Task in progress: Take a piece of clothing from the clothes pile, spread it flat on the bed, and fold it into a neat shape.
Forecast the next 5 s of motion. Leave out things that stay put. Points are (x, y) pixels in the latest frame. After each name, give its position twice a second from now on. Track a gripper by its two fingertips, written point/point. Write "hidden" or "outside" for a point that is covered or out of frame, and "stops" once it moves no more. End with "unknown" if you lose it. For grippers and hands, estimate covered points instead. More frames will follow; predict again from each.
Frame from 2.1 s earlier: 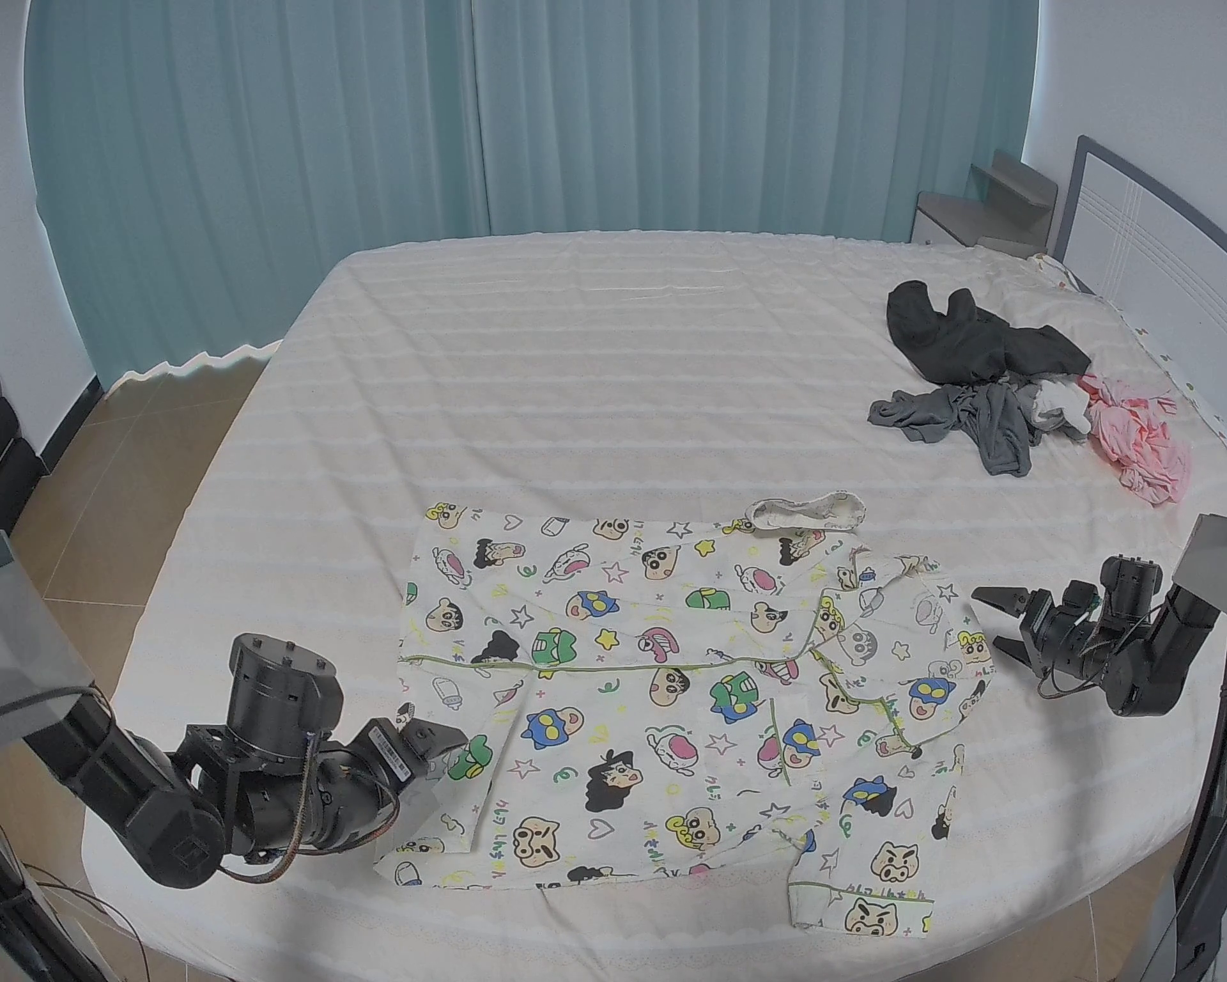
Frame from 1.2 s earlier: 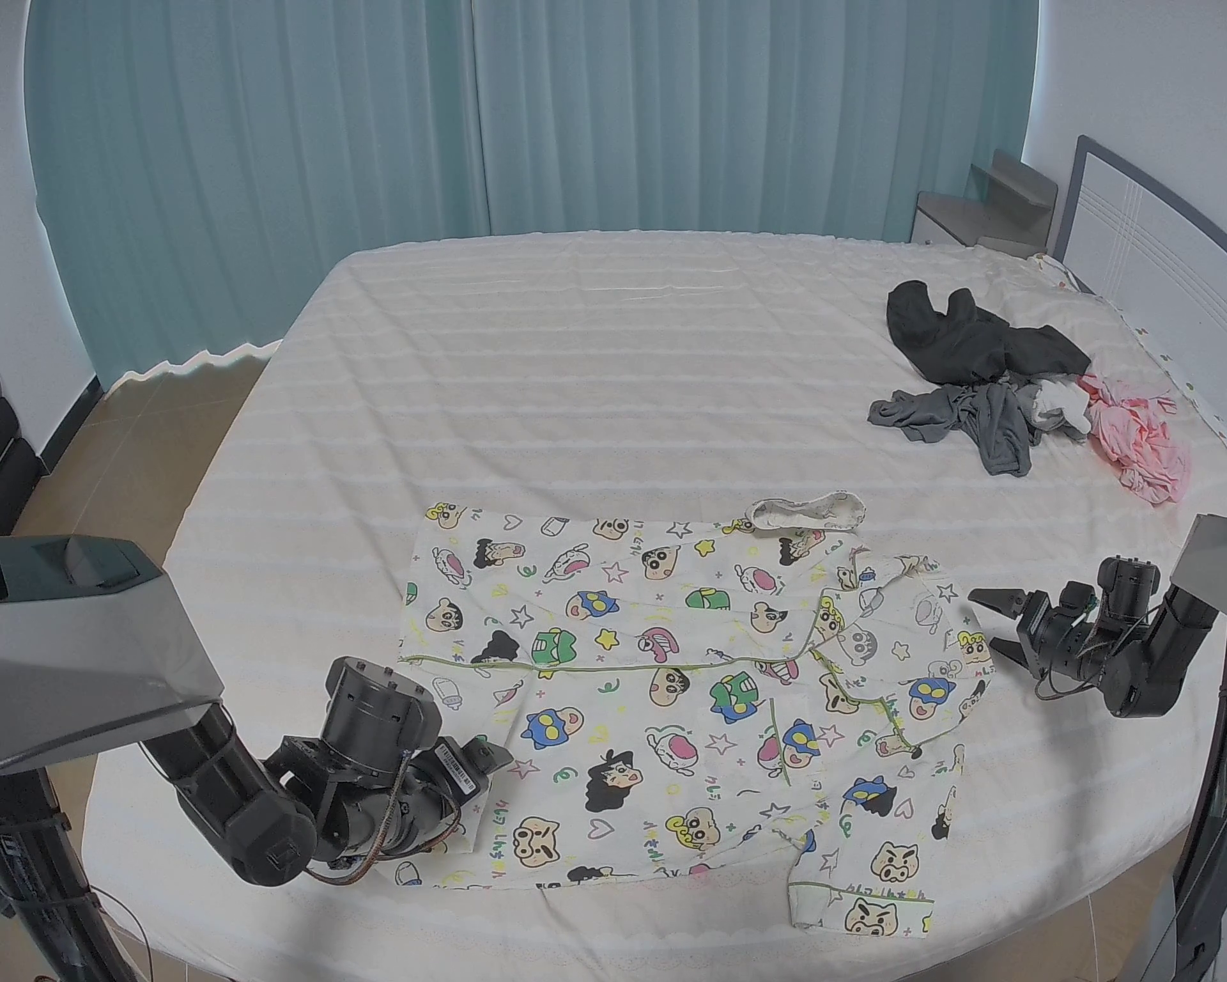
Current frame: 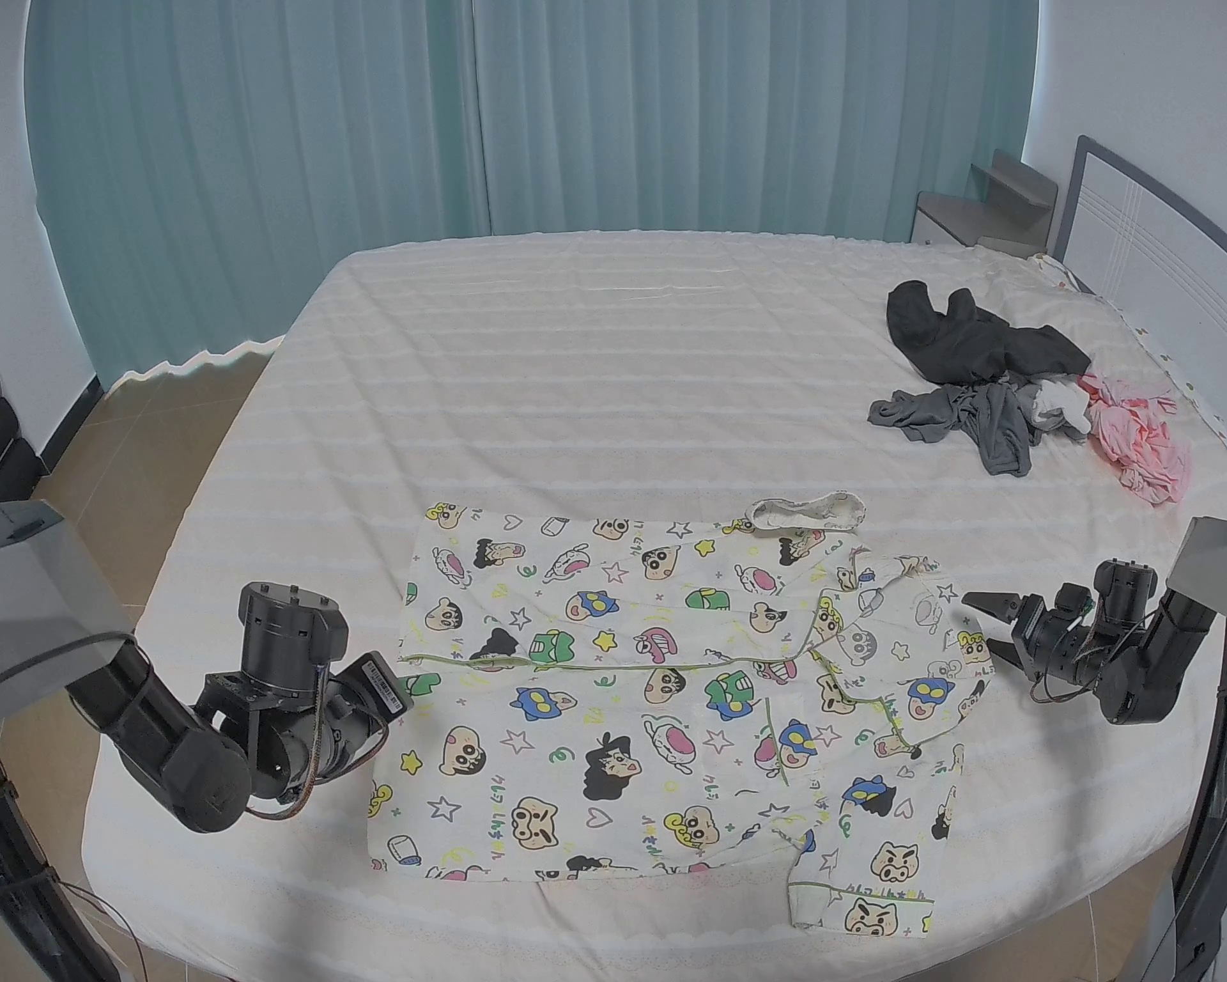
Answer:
white cartoon-print pajama shirt: (683, 696) (683, 696) (683, 696) (683, 696) (683, 718) (683, 740) (683, 740) (683, 736) (683, 735) (683, 735) (681, 693)
robot's left gripper: (383, 691)/(386, 689) (359, 701)/(404, 669) (337, 742)/(393, 683) (345, 765)/(387, 691) (349, 764)/(382, 682) (349, 767)/(382, 685) (351, 772)/(384, 691) (351, 776)/(386, 696) (350, 778)/(385, 699) (352, 773)/(384, 694) (355, 783)/(387, 705)
robot's right gripper: (967, 591)/(989, 633) (970, 582)/(989, 623) (948, 526)/(961, 577) (808, 441)/(848, 504) (753, 466)/(799, 529) (749, 492)/(796, 553) (747, 510)/(796, 569) (770, 454)/(814, 513) (783, 437)/(826, 496) (810, 316)/(863, 376) (851, 445)/(909, 499)

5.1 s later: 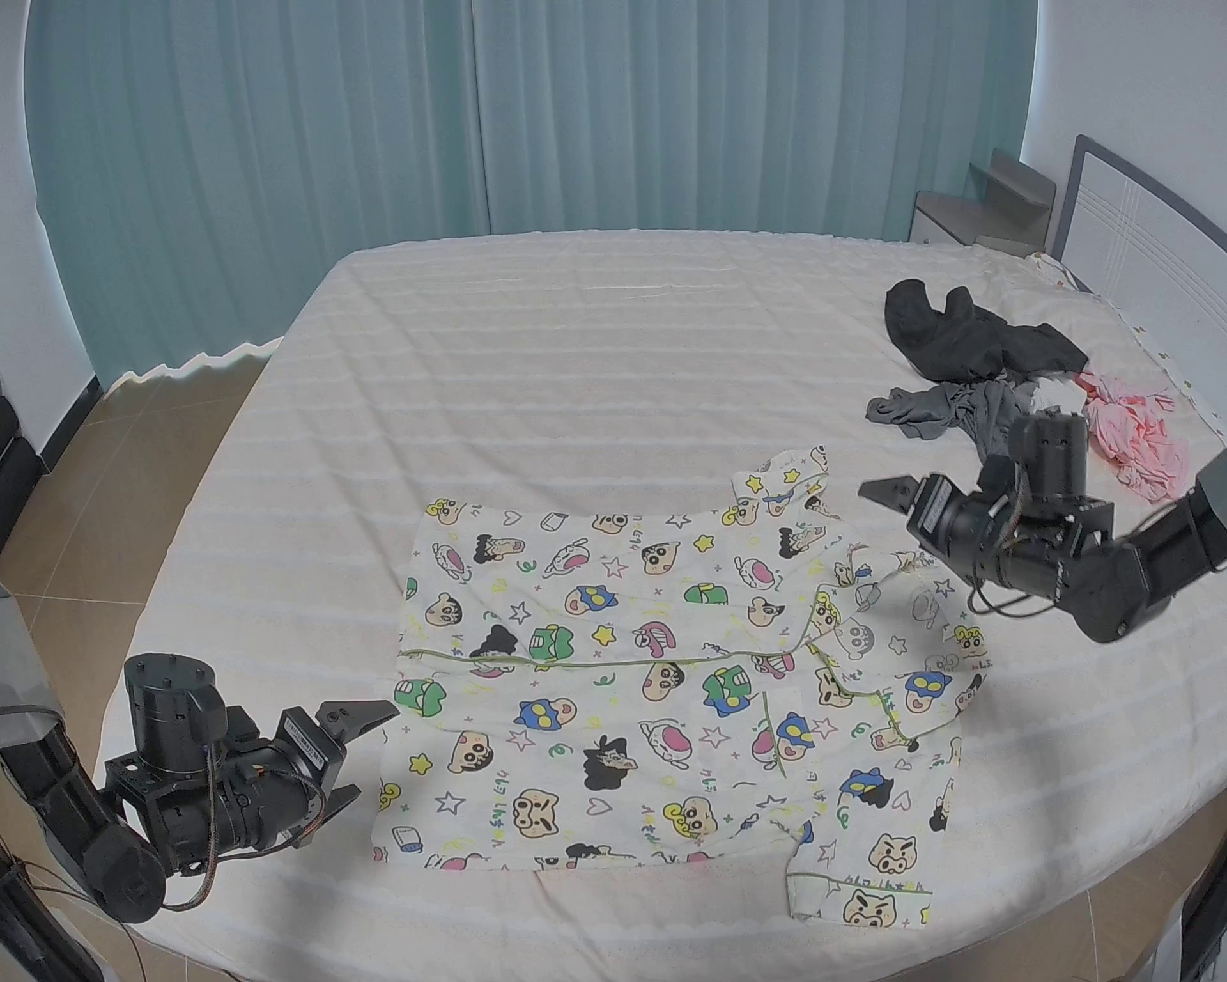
white cartoon-print pajama shirt: (681, 685) (676, 622) (675, 606) (675, 606) (675, 604) (673, 602) (673, 602) (672, 607) (668, 620) (663, 639) (660, 658)
robot's left gripper: (356, 786)/(389, 708) (354, 818)/(407, 759) (375, 802)/(447, 764) (384, 764)/(455, 723) (401, 732)/(404, 730) (385, 732)/(388, 730) (384, 730)/(388, 727) (382, 739)/(385, 737) (371, 767)/(375, 766) (363, 799)/(367, 797) (357, 831)/(360, 829)
robot's right gripper: (863, 482)/(921, 533) (935, 719)/(990, 747) (968, 788)/(1021, 797) (958, 799)/(1012, 808) (914, 794)/(972, 805) (860, 804)/(920, 815) (841, 787)/(902, 800) (883, 807)/(887, 808) (912, 833)/(916, 833) (918, 873)/(922, 872) (917, 879)/(921, 879)

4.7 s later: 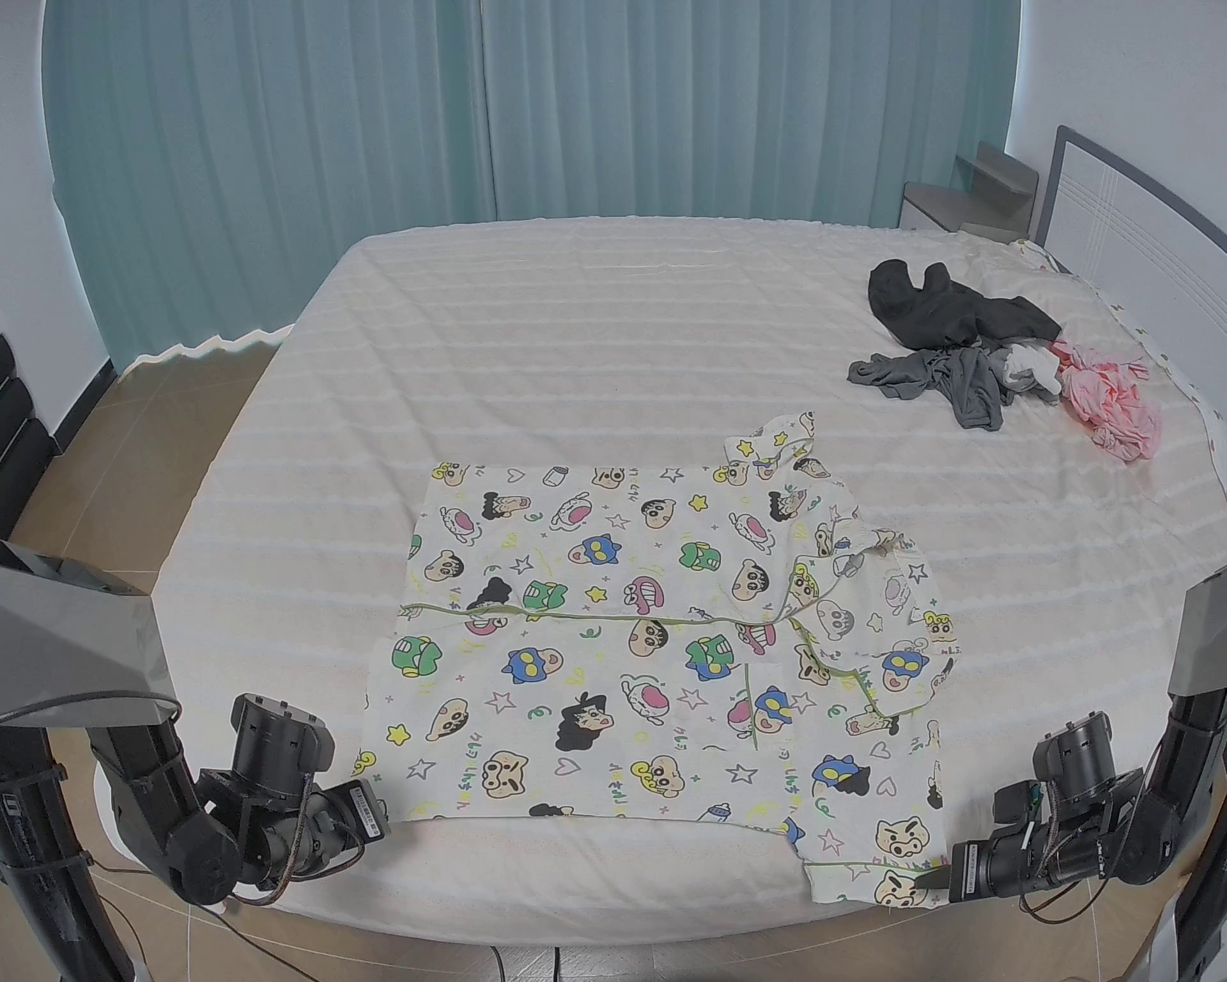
white cartoon-print pajama shirt: (661, 646) (658, 667) (656, 681) (658, 662) (660, 630) (660, 615) stops
robot's left gripper: (361, 811)/(364, 810) (355, 837)/(359, 836) (353, 863)/(357, 862) (365, 760)/(369, 759) (370, 644)/(374, 642) (398, 585)/(401, 583) (383, 602)/(422, 570) (344, 607)/(405, 551) (343, 686)/(392, 611) (357, 745)/(388, 657) (359, 771)/(390, 686)
robot's right gripper: (919, 876)/(922, 876) (919, 890)/(922, 890) (920, 913)/(924, 912) (934, 808)/(937, 809) (939, 683)/(942, 685) (915, 623)/(918, 625) (904, 606)/(907, 608) (896, 600)/(916, 615) (899, 561)/(933, 630) (852, 600)/(889, 672) (841, 609)/(877, 676)

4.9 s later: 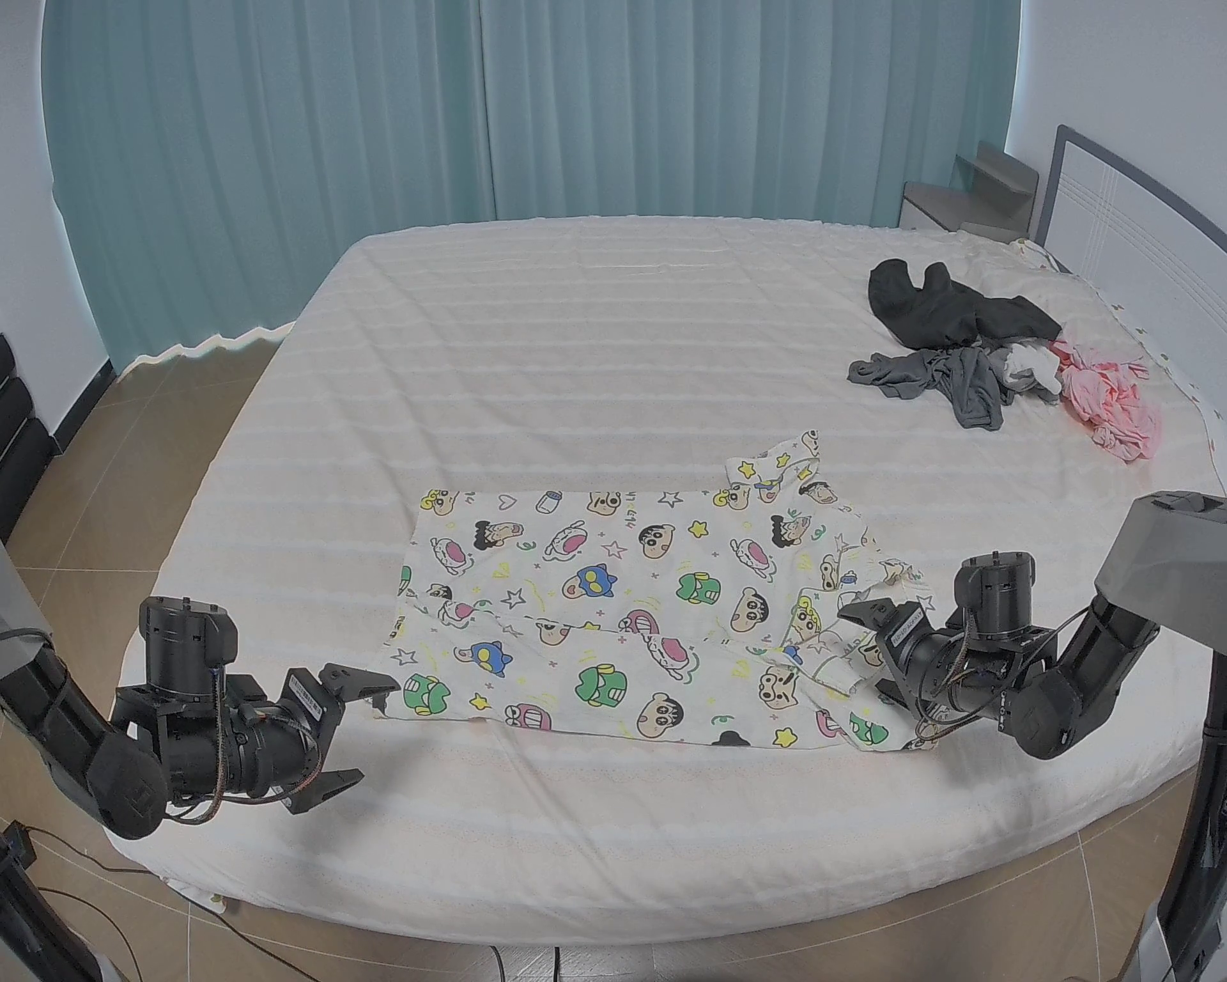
robot's left gripper: (359, 769)/(390, 683) (359, 774)/(391, 689) (359, 776)/(391, 691) (358, 777)/(390, 692) (359, 780)/(392, 696) (359, 781)/(392, 697) (361, 786)/(394, 702) stops
robot's right gripper: (842, 604)/(878, 672) (842, 610)/(880, 673) (856, 643)/(857, 645) (863, 609)/(864, 611) (859, 528)/(861, 531) (860, 538)/(862, 541) (856, 643)/(859, 646) (853, 716)/(856, 719) (810, 706)/(872, 762) (747, 628)/(810, 694) (675, 636)/(747, 689)

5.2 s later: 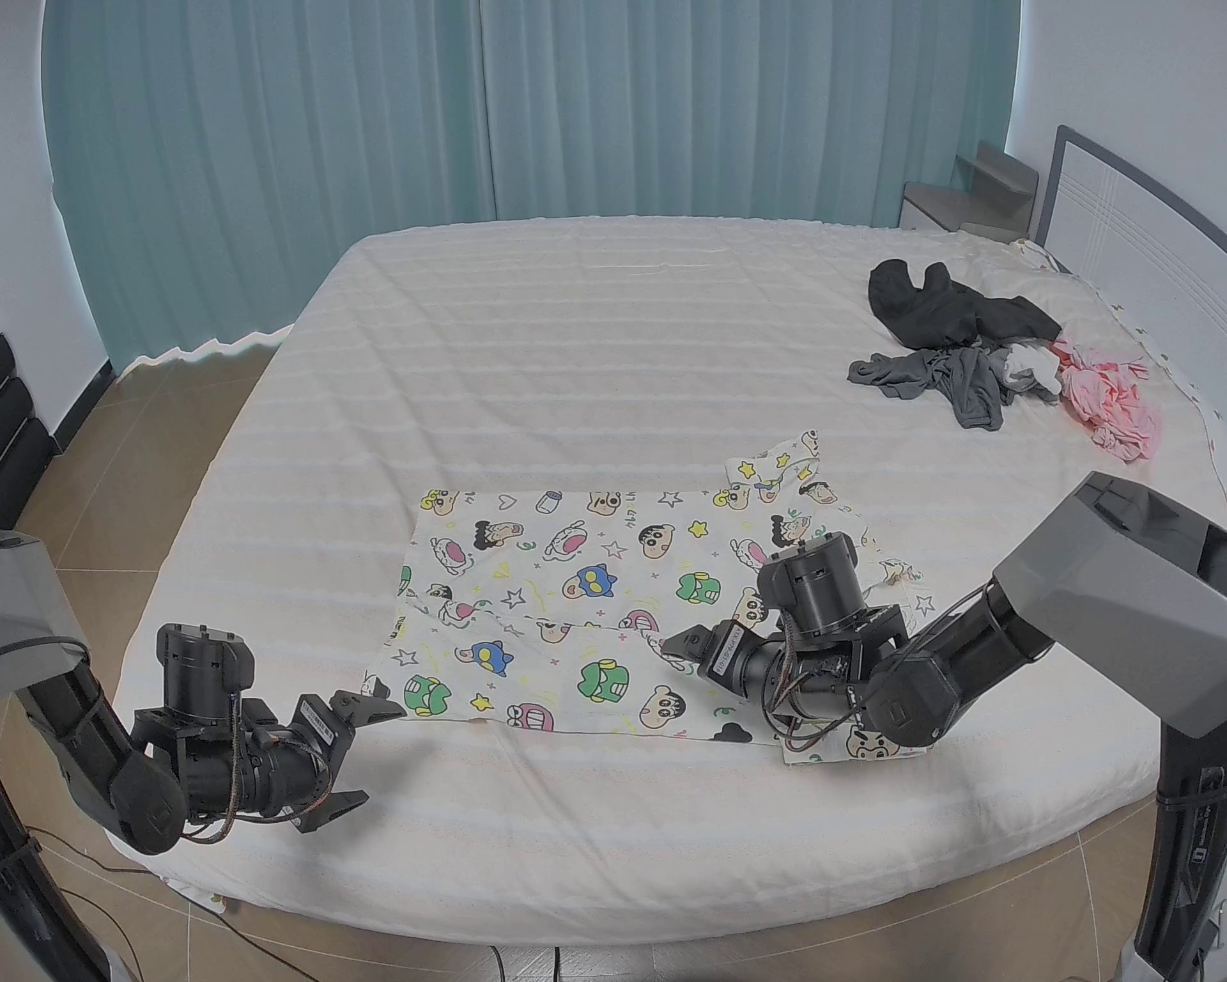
robot's right gripper: (666, 638)/(740, 686) (663, 606)/(741, 645) (666, 583)/(743, 625) (799, 593)/(863, 639) (904, 623)/(953, 650) (877, 638)/(924, 653) (866, 648)/(910, 661) (871, 660)/(894, 667) (884, 645)/(886, 646) (890, 605)/(892, 606) (889, 586)/(890, 587)

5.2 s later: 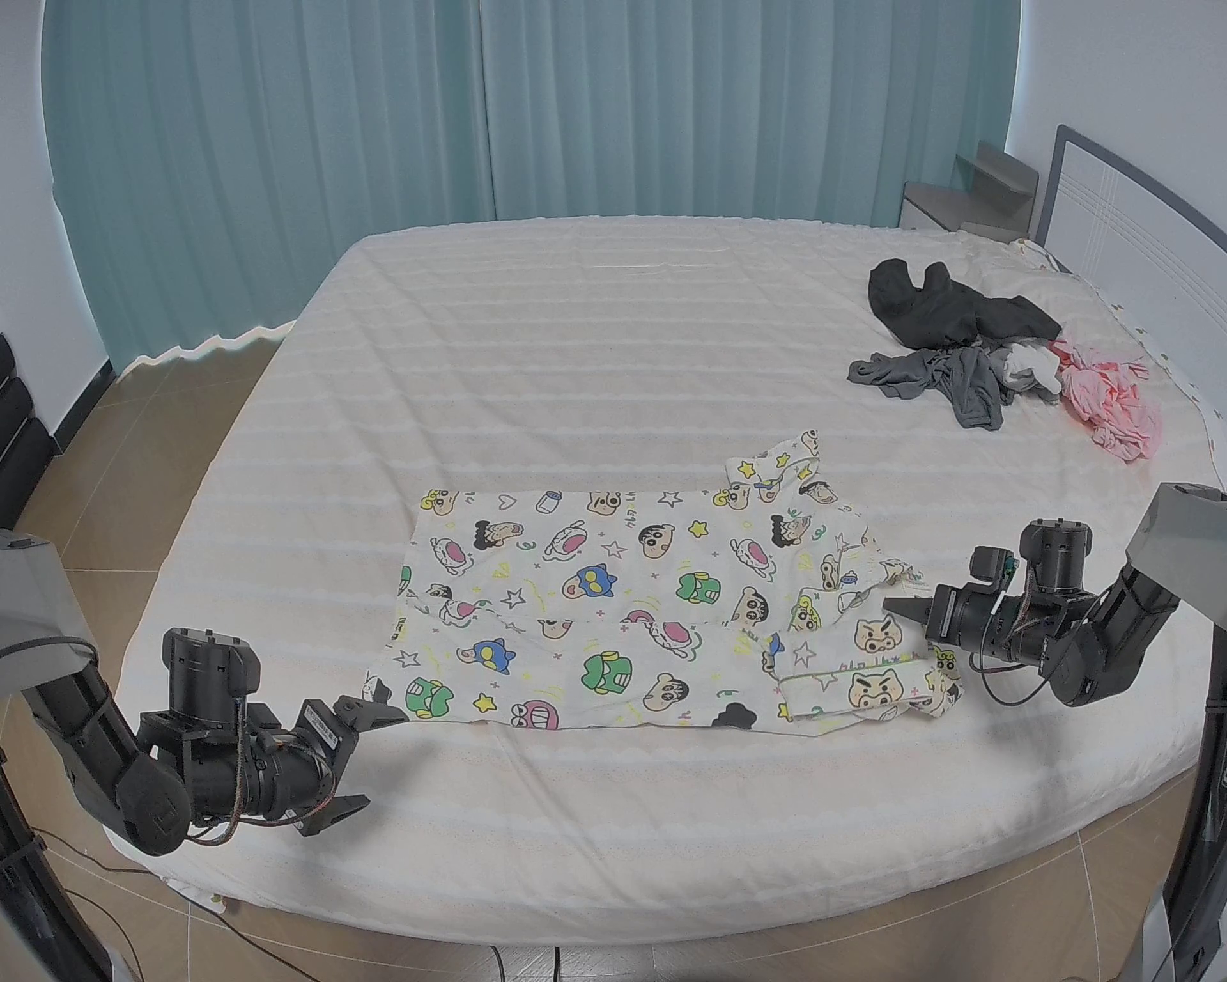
white cartoon-print pajama shirt: (660, 604) (661, 610) (661, 610) (661, 610) (661, 610) (661, 611) (659, 613) (658, 614) (658, 621) (658, 652) (660, 700)
robot's left gripper: (366, 795)/(400, 715) (336, 705)/(383, 644) (345, 631)/(414, 622) (375, 623)/(440, 627) (381, 631)/(445, 635) (402, 657)/(409, 657) (386, 681)/(390, 681) (380, 689)/(396, 690) (337, 673)/(401, 646) (320, 664)/(384, 635) (322, 614)/(387, 590)
robot's right gripper: (884, 593)/(891, 595) (894, 606)/(938, 621) (919, 633)/(960, 654) (905, 688)/(948, 708) (896, 697)/(938, 713) (894, 698)/(936, 714) (891, 702)/(934, 718) (889, 704)/(932, 719) (893, 697)/(935, 712) stops

